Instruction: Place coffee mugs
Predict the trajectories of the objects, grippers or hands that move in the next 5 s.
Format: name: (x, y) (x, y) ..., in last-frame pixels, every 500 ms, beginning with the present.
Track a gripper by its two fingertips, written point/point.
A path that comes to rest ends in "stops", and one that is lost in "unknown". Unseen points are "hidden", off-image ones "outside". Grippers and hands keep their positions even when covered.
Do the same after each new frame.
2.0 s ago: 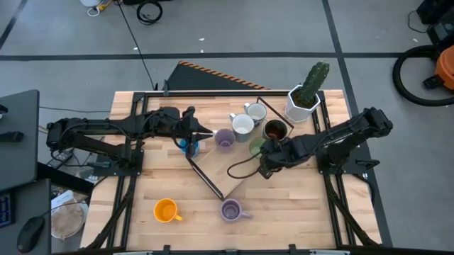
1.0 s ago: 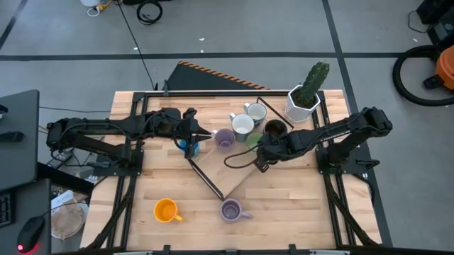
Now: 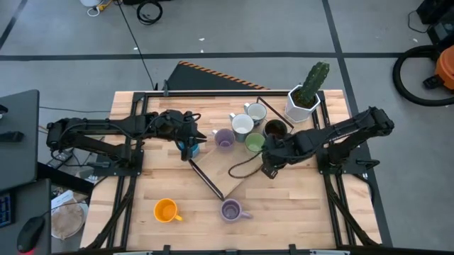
purple mug: (232, 210) (232, 210) (232, 210) (231, 210) (233, 209) (242, 202) (240, 189) (238, 179) (238, 171) (239, 164) (240, 160)
robot's left gripper: (207, 137)/(207, 140) (201, 126)/(202, 129) (194, 118)/(194, 121) (193, 125)/(193, 128) (192, 126)/(193, 129) (192, 126)/(192, 129) (192, 126)/(192, 129) (191, 127)/(191, 130) stops
robot's right gripper: (268, 161)/(274, 154) (255, 203)/(257, 193) (245, 220)/(247, 210) (245, 220)/(248, 210) (245, 216)/(247, 210) (259, 210)/(260, 207) (252, 196)/(253, 193) (249, 185)/(251, 183) (248, 180)/(250, 178) (247, 172)/(248, 170) (252, 169)/(253, 168)

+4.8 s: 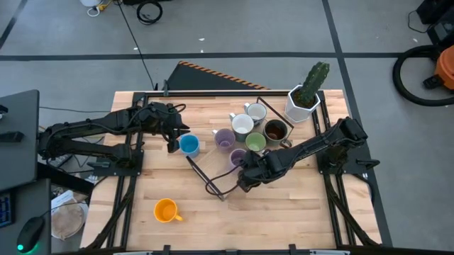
blue mug: (189, 146) (189, 146) (189, 146) (189, 146) (189, 146) (189, 146) (189, 146) (189, 145) (188, 139) (197, 135) (200, 147)
robot's left gripper: (190, 128)/(190, 131) (191, 130)/(191, 133) (187, 137)/(188, 140) (183, 135)/(183, 138) (181, 138)/(180, 141) (183, 145)/(179, 149) (185, 146)/(180, 151) (186, 147)/(183, 150) (183, 145)/(182, 146) (192, 140)/(191, 141) (193, 154)/(192, 155)
robot's right gripper: (249, 171)/(251, 169) (252, 169)/(254, 167) (251, 173)/(256, 166) (255, 180)/(260, 169) (257, 184)/(261, 173) stops

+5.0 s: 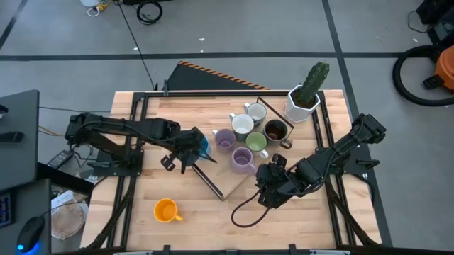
blue mug: (200, 147) (204, 153) (206, 155) (208, 157) stops
robot's left gripper: (193, 154)/(192, 155) (197, 159)/(196, 160) (202, 164)/(201, 164) (202, 165)/(201, 165) (203, 165)/(202, 166) (206, 164)/(202, 167) (204, 161)/(200, 165) (189, 153)/(187, 156) (166, 187)/(165, 190) (162, 191)/(162, 195) (164, 193)/(163, 201)
robot's right gripper: (256, 185)/(260, 174) (256, 185)/(260, 174) (256, 186)/(259, 175) (256, 187)/(259, 175) (256, 187)/(259, 175) (256, 187)/(259, 175) (255, 186)/(259, 174) (252, 188)/(256, 176) (248, 193)/(250, 181) stops

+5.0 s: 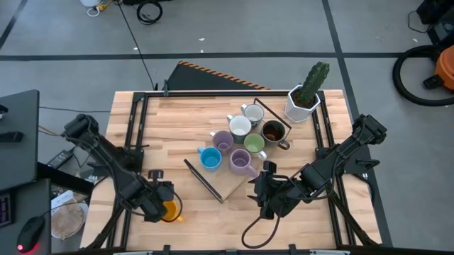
yellow mug: (168, 210) (168, 214) (180, 223) (203, 222) (227, 192) (227, 176) (225, 177) stops
robot's left gripper: (164, 193)/(163, 201) (165, 200)/(165, 203) (177, 208)/(176, 209) (204, 216)/(203, 217) (228, 175)/(228, 176) (229, 166)/(229, 167) (226, 168)/(226, 169) (224, 167)/(224, 169) (225, 166)/(225, 168) (223, 162)/(223, 166) (209, 159)/(209, 163)
robot's right gripper: (248, 196)/(249, 183) (248, 197)/(249, 184) (247, 197)/(249, 184) (254, 195)/(256, 182) (265, 191)/(268, 179) (267, 190)/(270, 178) (267, 191)/(270, 178) (266, 192)/(269, 179) (266, 192)/(269, 179) (267, 190)/(270, 178) (270, 181)/(273, 172)

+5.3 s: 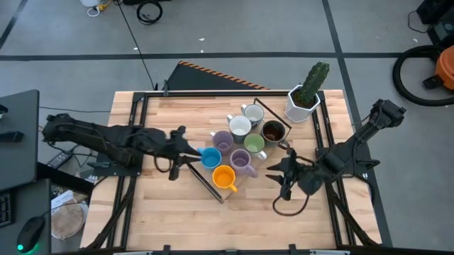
robot's left gripper: (203, 155)/(202, 159) (192, 153)/(192, 157) (182, 150)/(182, 154) (179, 149)/(179, 150) (181, 152)/(181, 153) stops
robot's right gripper: (266, 176)/(267, 169) (273, 164)/(274, 158) (278, 155)/(279, 149) (284, 151)/(284, 146) (284, 151)/(284, 146) (285, 143)/(286, 138) stops

